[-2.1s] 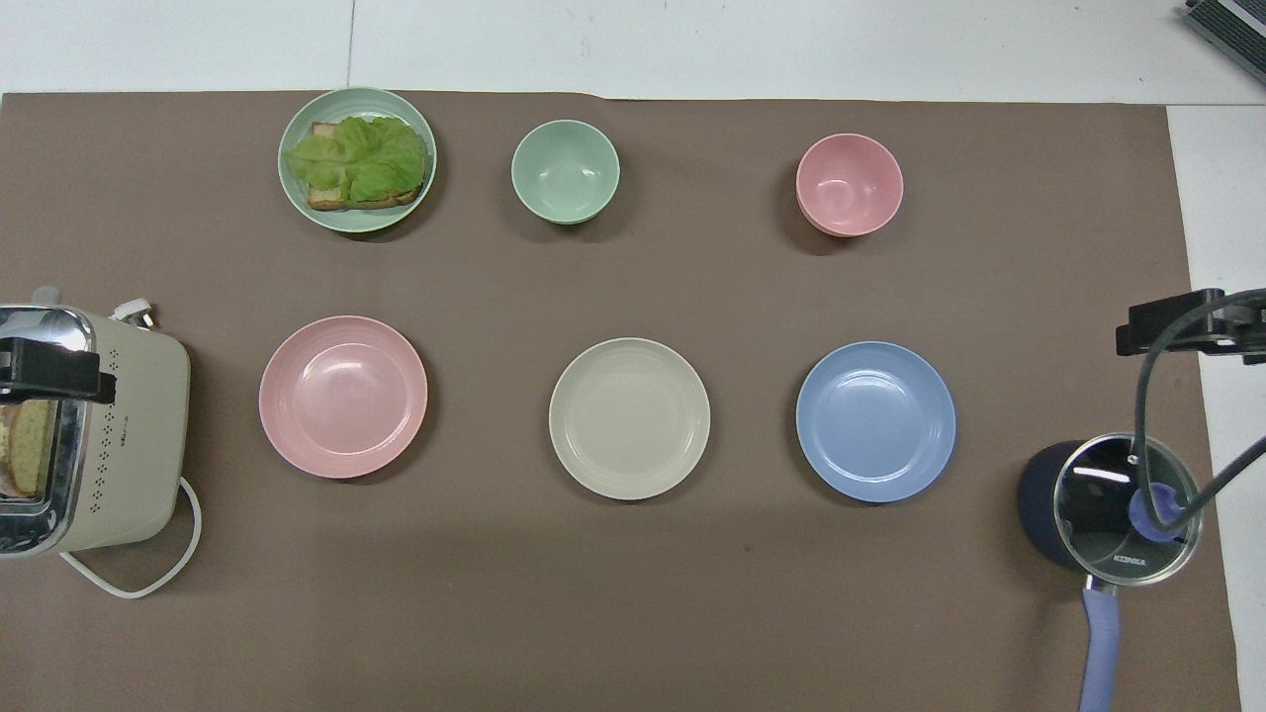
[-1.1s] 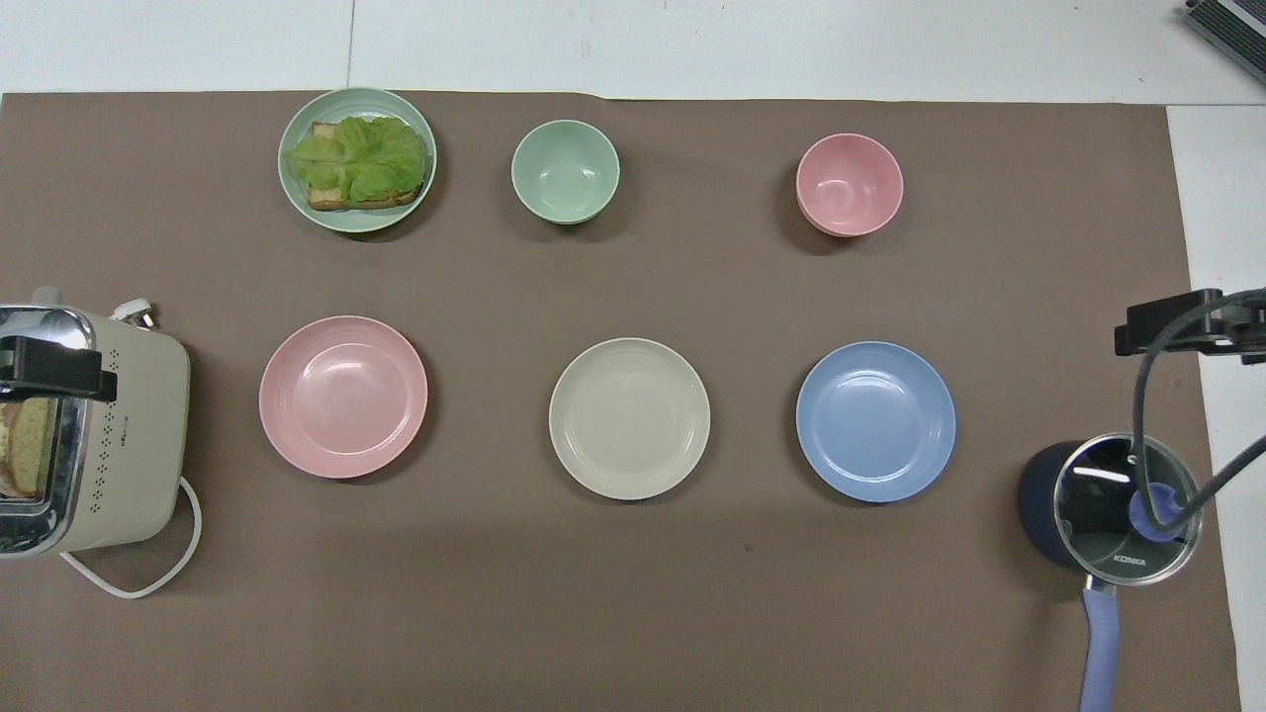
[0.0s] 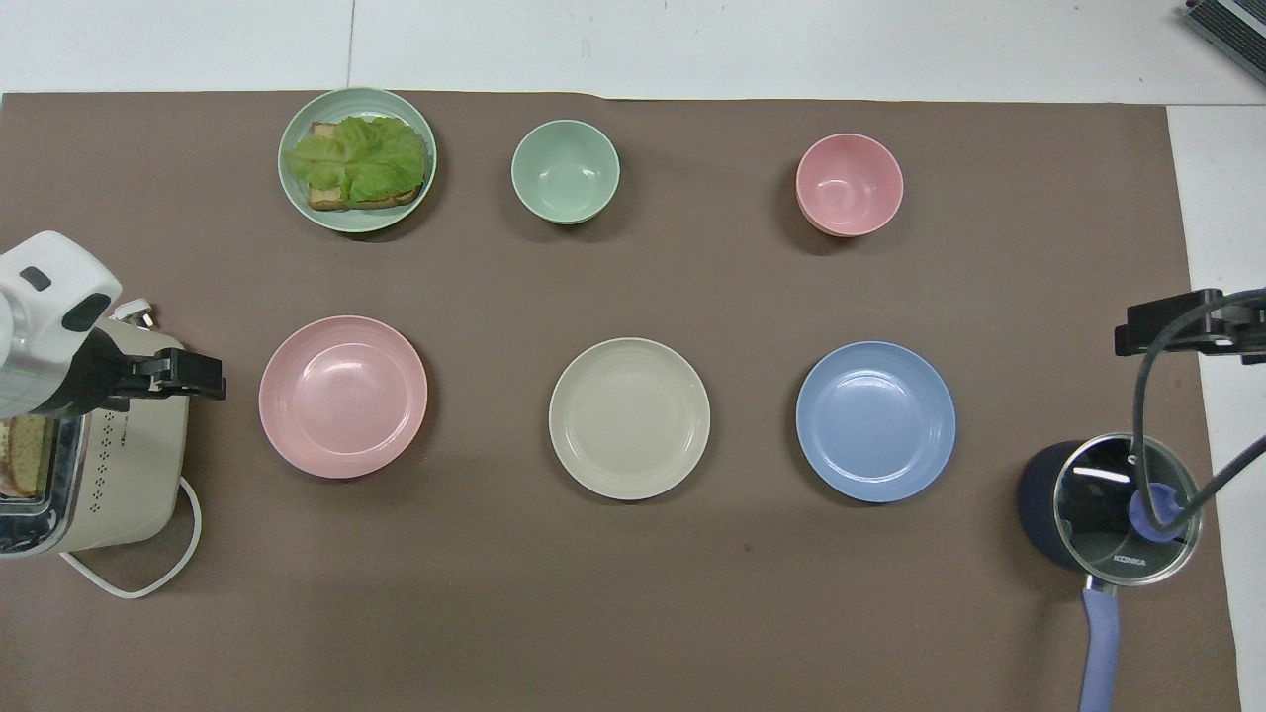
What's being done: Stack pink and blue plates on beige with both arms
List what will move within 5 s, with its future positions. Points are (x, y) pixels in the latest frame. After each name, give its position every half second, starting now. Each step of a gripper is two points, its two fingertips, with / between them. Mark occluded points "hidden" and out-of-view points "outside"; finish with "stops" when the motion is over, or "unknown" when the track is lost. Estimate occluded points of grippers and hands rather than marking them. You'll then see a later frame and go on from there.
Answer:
pink plate: (342, 396) (342, 396) (342, 396) (342, 396) (354, 395) (358, 390) (330, 353) (450, 337) (608, 361) (631, 399) (629, 414)
robot's left gripper: (216, 387)/(125, 399) (269, 399)/(191, 410) (295, 402)/(223, 413) (309, 402)/(239, 411) (290, 405)/(271, 408) (279, 395)/(275, 395) (240, 361)/(235, 362) (371, 360)/(366, 362) (533, 386)/(529, 388) (557, 421)/(553, 423) (555, 435)/(551, 436)

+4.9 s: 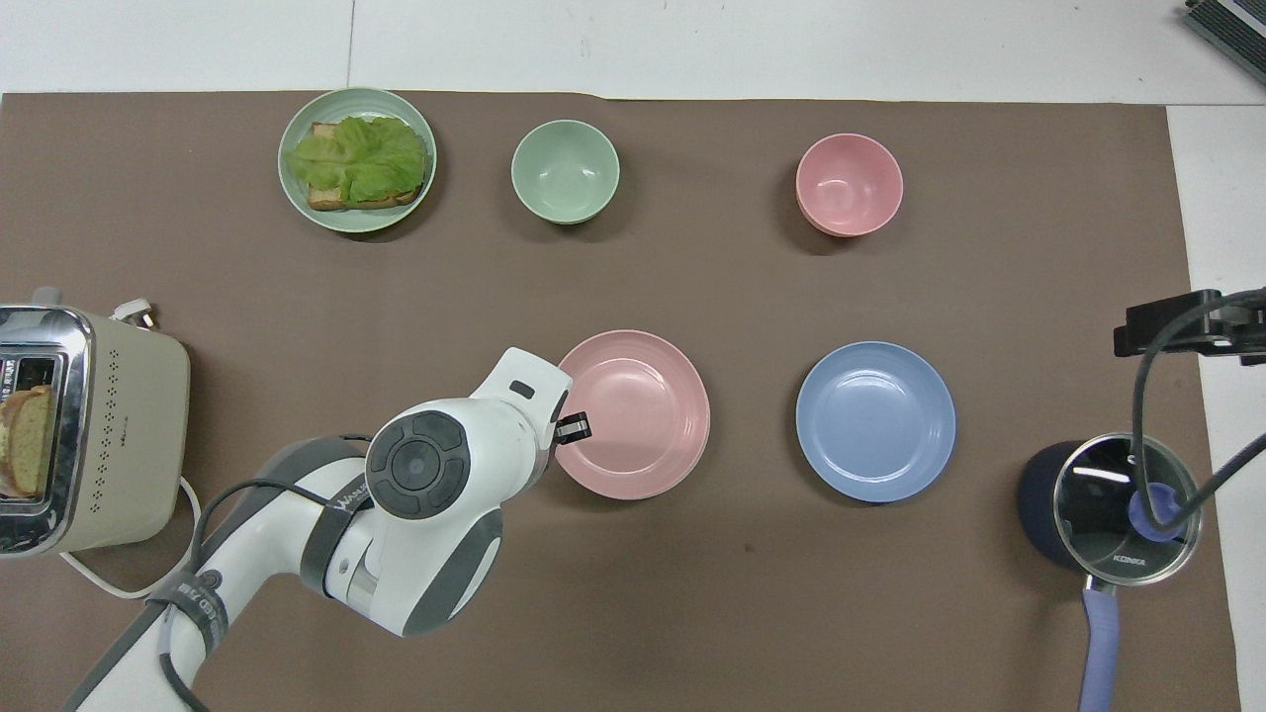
blue plate: (876, 421) (876, 421) (876, 421) (876, 421) (876, 421) (876, 421) (876, 421) (876, 421) (876, 421) (873, 400) (861, 396)
robot's left gripper: (554, 433)/(550, 434) (557, 435)/(553, 437) (578, 412)/(518, 431) (448, 383)/(367, 404) (316, 397)/(224, 408) (213, 384)/(110, 389) (149, 379)/(33, 385) (136, 376)/(16, 383) (124, 383)/(1, 390) stops
robot's right gripper: (1243, 350)/(1125, 342) (1242, 351)/(1124, 343) (1242, 351)/(1124, 343) (1248, 352)/(1130, 342) (1229, 358)/(1118, 348) (1130, 366)/(1041, 360) (1052, 387)/(976, 383) (1011, 389)/(943, 387) (984, 403)/(927, 401) (949, 404)/(942, 403) (942, 401)/(939, 400)

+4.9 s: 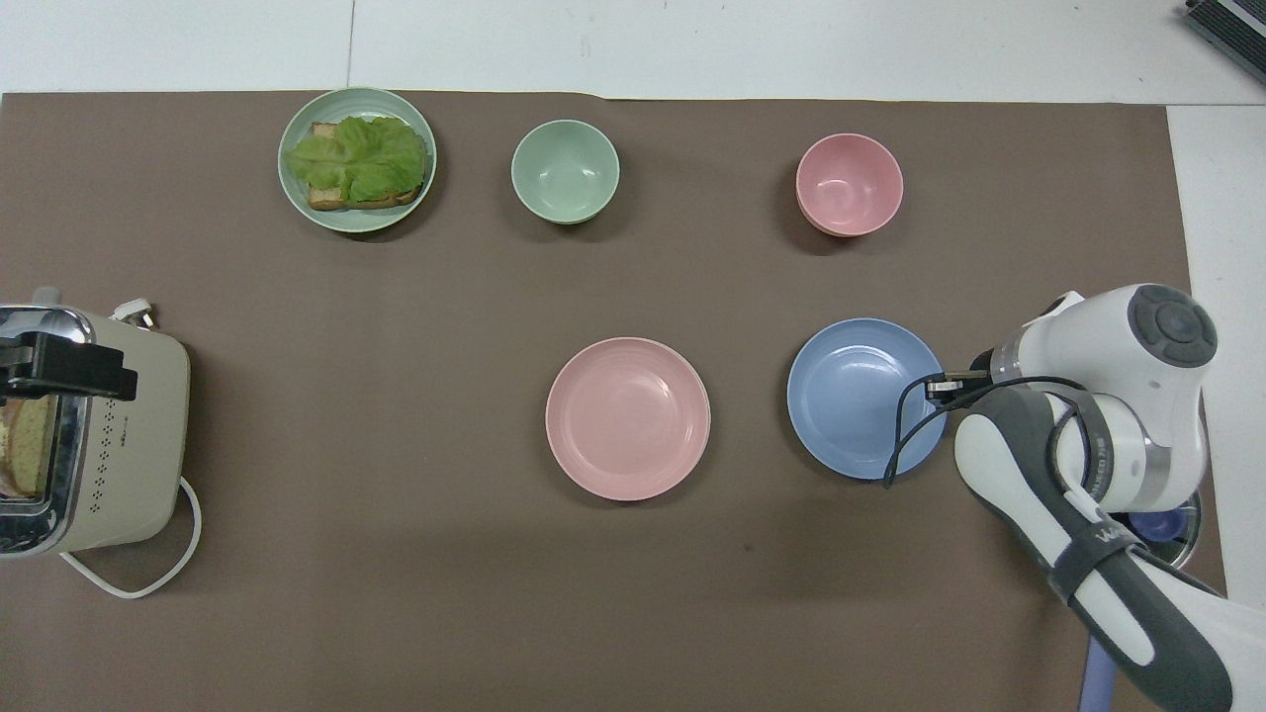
blue plate: (866, 398) (843, 392) (757, 391) (666, 376) (629, 390) (627, 401) (629, 420) stops
robot's right gripper: (944, 402)/(940, 402) (931, 392)/(928, 392) (839, 393)/(836, 393) (750, 380)/(747, 380) (713, 395)/(710, 395) (711, 409)/(708, 409) (713, 427)/(709, 427) (724, 427)/(691, 423) (822, 365)/(753, 352) (1054, 349)/(968, 328) (1184, 355)/(1075, 333)

